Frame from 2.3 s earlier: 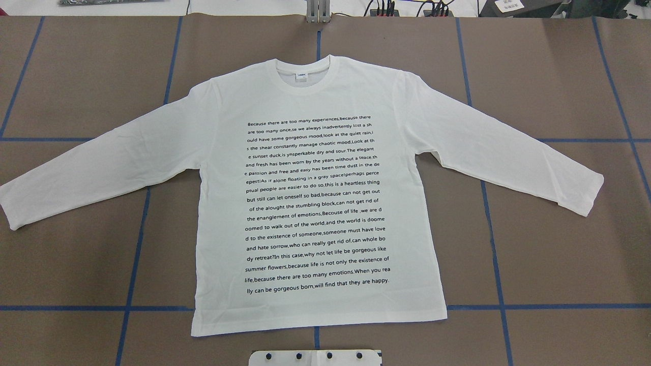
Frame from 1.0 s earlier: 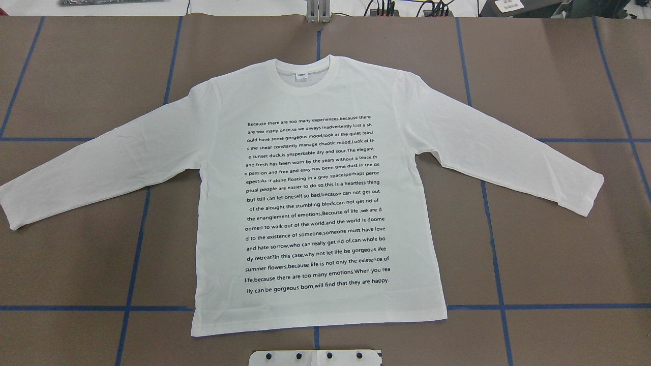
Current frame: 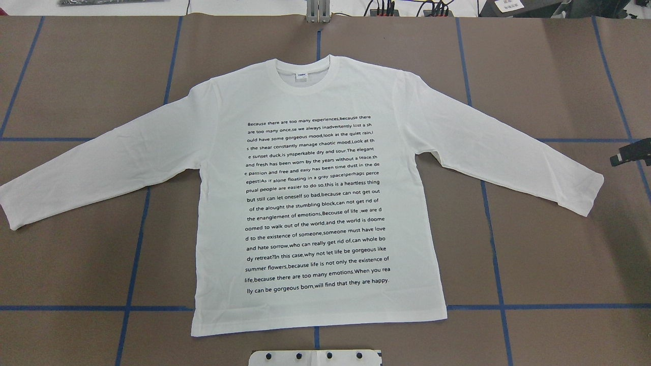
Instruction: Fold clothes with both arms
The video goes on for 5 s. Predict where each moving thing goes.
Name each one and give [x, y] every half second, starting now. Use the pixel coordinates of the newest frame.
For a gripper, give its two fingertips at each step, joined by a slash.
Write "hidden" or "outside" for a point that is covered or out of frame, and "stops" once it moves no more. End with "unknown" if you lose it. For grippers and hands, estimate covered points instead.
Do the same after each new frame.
white long-sleeved printed shirt: [310, 187] [310, 187] [310, 187] [310, 187] [310, 187] [310, 187] [309, 187] [308, 187] [303, 187] [295, 188] [292, 189]
robot's right gripper: [613, 163]/[645, 162] [580, 181]/[612, 179] [576, 188]/[609, 186] [580, 190]/[612, 189] [585, 188]/[602, 187] [584, 181]/[592, 180] [588, 168]/[589, 168] [564, 135]/[565, 135] [504, 80]/[506, 80] [415, 65]/[417, 65] [331, 66]/[332, 66]

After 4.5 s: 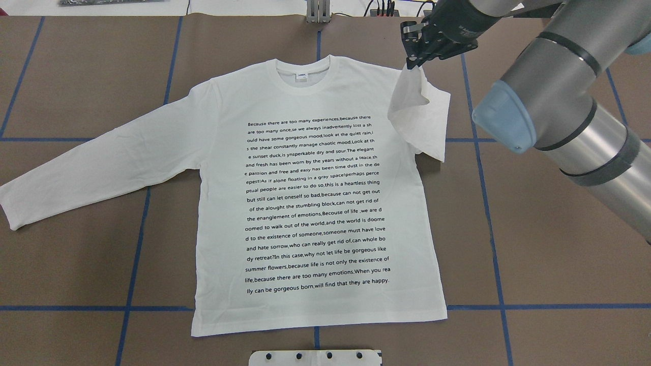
robot's right gripper: [410, 65]/[412, 65] [325, 66]/[327, 66] [287, 76]/[289, 76] [283, 93]/[285, 92] [266, 107]/[268, 107] [252, 127]/[254, 127] [233, 138]/[235, 138] [224, 150]/[229, 149] [207, 154]/[240, 145] [219, 154]/[260, 144] [305, 131]/[349, 126]

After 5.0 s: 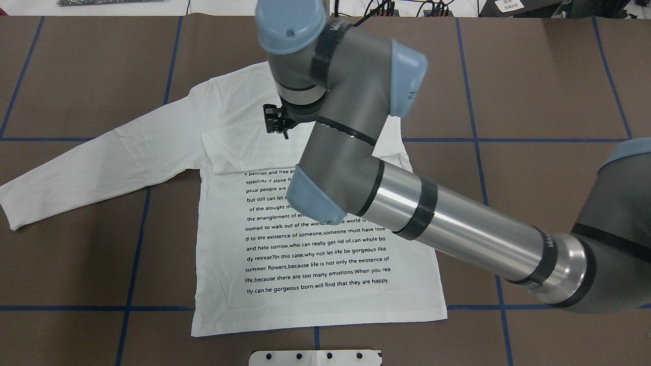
robot's left gripper: outside outside/[16, 173] outside/[25, 196] outside/[17, 211] outside/[18, 212] stops
robot's right gripper: [294, 134]/[338, 128] [407, 114]/[453, 113] [452, 119]/[497, 117] stops

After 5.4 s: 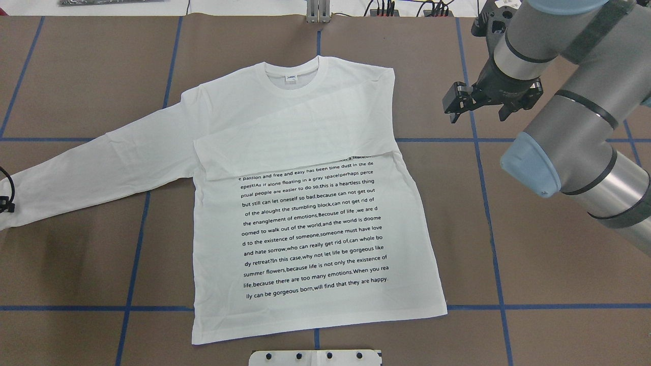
white long-sleeved printed shirt: [283, 197] [283, 196] [291, 195] [299, 196] [305, 198] stops
robot's left gripper: [7, 209]/[14, 208] [18, 189]/[19, 189] [78, 137]/[80, 137] [169, 79]/[170, 79] [271, 31]/[273, 31] [306, 41]/[307, 41] [322, 82]/[323, 82] [333, 121]/[334, 121] [344, 140]/[345, 140] [361, 151]/[362, 151] [369, 153]/[381, 151]
robot's right gripper: [453, 120]/[498, 118] [454, 120]/[499, 117] [472, 132]/[517, 130] [495, 147]/[540, 145] [508, 155]/[554, 153] [509, 156]/[556, 154] [507, 155]/[553, 153] [504, 153]/[549, 151] stops

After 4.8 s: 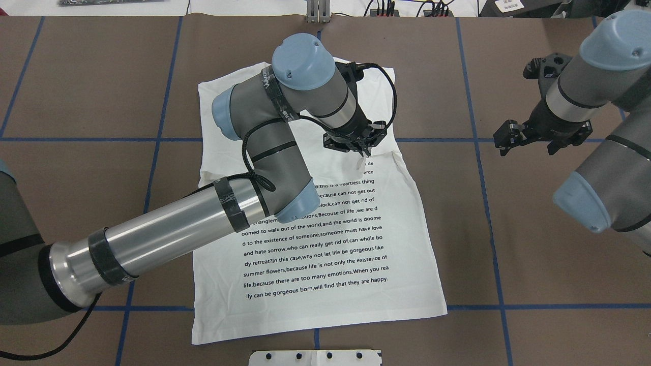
robot's left gripper: [367, 153]/[368, 152] [367, 154]/[400, 149] [333, 158]/[371, 152] [273, 170]/[313, 164] [201, 188]/[241, 189] [177, 196]/[217, 198] stops
robot's right gripper: [503, 153]/[547, 151] [503, 153]/[547, 151] [482, 158]/[524, 157] [450, 199]/[492, 200] [429, 264]/[472, 264] [423, 302]/[466, 302] [419, 306]/[461, 305] [424, 307]/[461, 307] [430, 309]/[454, 308] stops

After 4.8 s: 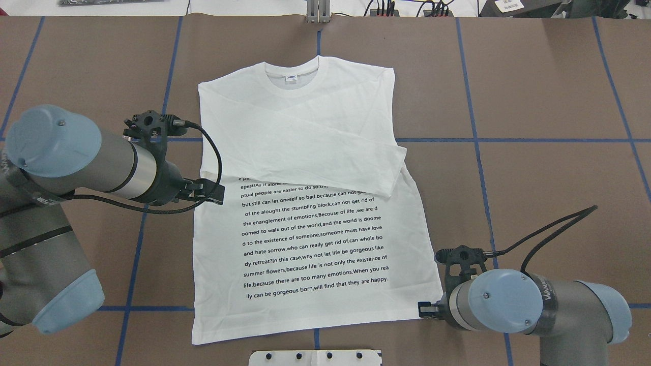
robot's left gripper: [181, 197]/[221, 199] [181, 197]/[221, 199] [180, 197]/[220, 200] [178, 201]/[218, 202] [172, 266]/[213, 261] [176, 338]/[219, 328] [174, 348]/[215, 338] [179, 347]/[214, 339] [187, 343]/[220, 335] [189, 339]/[219, 332] [192, 336]/[216, 330]
robot's right gripper: [432, 312]/[452, 312] [433, 313]/[451, 313] [440, 313]/[442, 313] [439, 309]/[439, 309] [436, 301]/[436, 301] [435, 294]/[435, 294] [433, 291]/[434, 291] [434, 288]/[434, 288] stops

